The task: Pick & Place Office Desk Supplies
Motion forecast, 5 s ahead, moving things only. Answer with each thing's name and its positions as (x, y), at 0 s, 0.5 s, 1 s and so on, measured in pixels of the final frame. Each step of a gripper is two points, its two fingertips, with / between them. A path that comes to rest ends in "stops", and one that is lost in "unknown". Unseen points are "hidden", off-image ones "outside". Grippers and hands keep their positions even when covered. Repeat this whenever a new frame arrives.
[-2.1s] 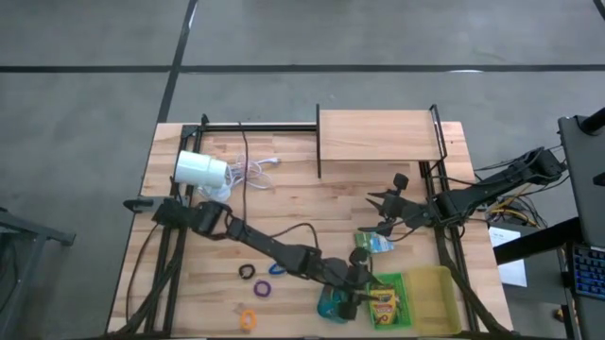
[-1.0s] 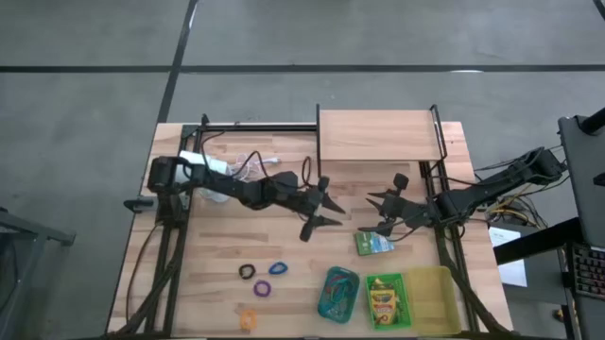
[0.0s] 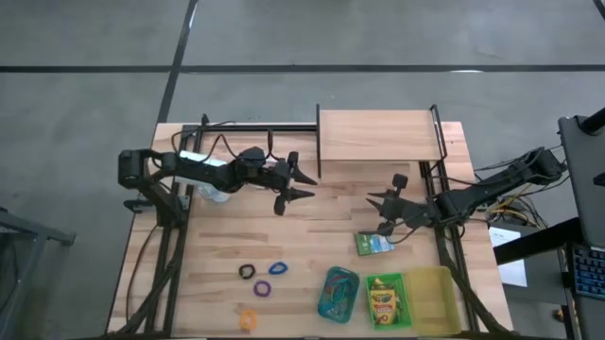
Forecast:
robot's right gripper: (366, 198)/(367, 195) (366, 198)/(367, 195) (364, 206)/(365, 203) (361, 208)/(362, 205) (365, 216)/(366, 214) (374, 231)/(375, 229) (385, 237)/(386, 235) (395, 234)/(397, 233) (391, 239)/(396, 237) (387, 238)/(392, 236) (386, 234)/(389, 233)

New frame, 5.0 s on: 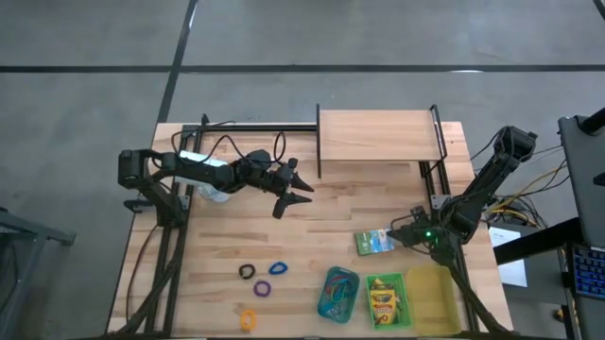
green and blue small box: (374, 242) (374, 242) (374, 242) (374, 241) (380, 234) (394, 233) (397, 259) (395, 298) (394, 312) stops
robot's right gripper: (386, 234)/(389, 233) (382, 235)/(386, 234) (384, 236)/(385, 235) (384, 235)/(384, 235) (386, 228)/(386, 228) (392, 225)/(392, 225) (399, 263)/(399, 263) (403, 300)/(403, 300) (401, 306)/(401, 306) (397, 311)/(397, 311) (396, 310)/(396, 310)

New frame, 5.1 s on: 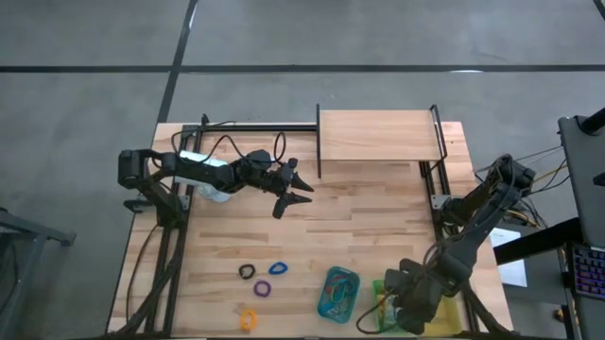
robot's left gripper: (314, 192)/(311, 201) (314, 192)/(311, 201) (314, 192)/(311, 201) (314, 192)/(311, 201) (314, 192)/(311, 201) (314, 192)/(311, 201) (314, 192)/(311, 201) (313, 192)/(311, 201) (309, 203)/(306, 212) stops
robot's right gripper: (396, 307)/(396, 307) (394, 300)/(394, 300) (389, 293)/(390, 292) (389, 292)/(390, 285) (390, 283)/(391, 277) (388, 285)/(388, 279) (381, 271)/(382, 264) (366, 226)/(367, 222) (354, 208)/(355, 203) (348, 195)/(348, 190) (343, 187)/(343, 183)

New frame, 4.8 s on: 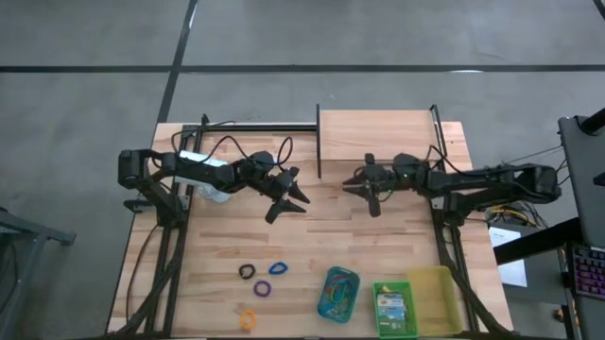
robot's left gripper: (309, 204)/(306, 212) (309, 204)/(305, 212) (309, 204)/(305, 212) (309, 204)/(305, 212) (309, 204)/(305, 212) (309, 195)/(309, 204) (294, 222)/(295, 232) (273, 253)/(277, 261) (268, 252)/(274, 259) (273, 259)/(278, 267) (271, 257)/(276, 266)

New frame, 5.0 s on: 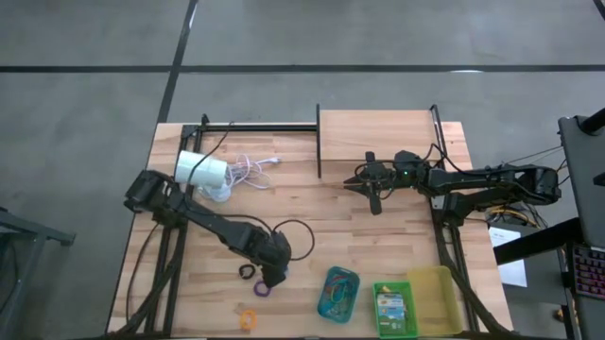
blue hair tie: (280, 269) hidden hidden hidden (339, 241) (364, 237) (375, 245) (377, 249) (378, 253) stops
robot's left gripper: (271, 257)/(276, 266) (271, 257)/(274, 264) (274, 258)/(275, 260) (289, 253)/(290, 254) (343, 230)/(343, 232) (364, 233)/(364, 235) (383, 246)/(383, 248) stops

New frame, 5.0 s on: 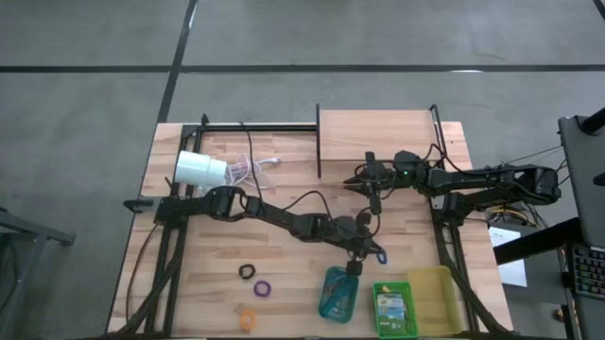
blue hair tie: (382, 256) (380, 244) stops
robot's left gripper: (383, 250)/(383, 252) (382, 238)/(381, 240) (377, 242)/(377, 244) (378, 238)/(376, 249) (378, 233)/(376, 246) (373, 229)/(373, 242) (348, 220)/(349, 232) (305, 214)/(305, 228) (292, 211)/(292, 224) stops

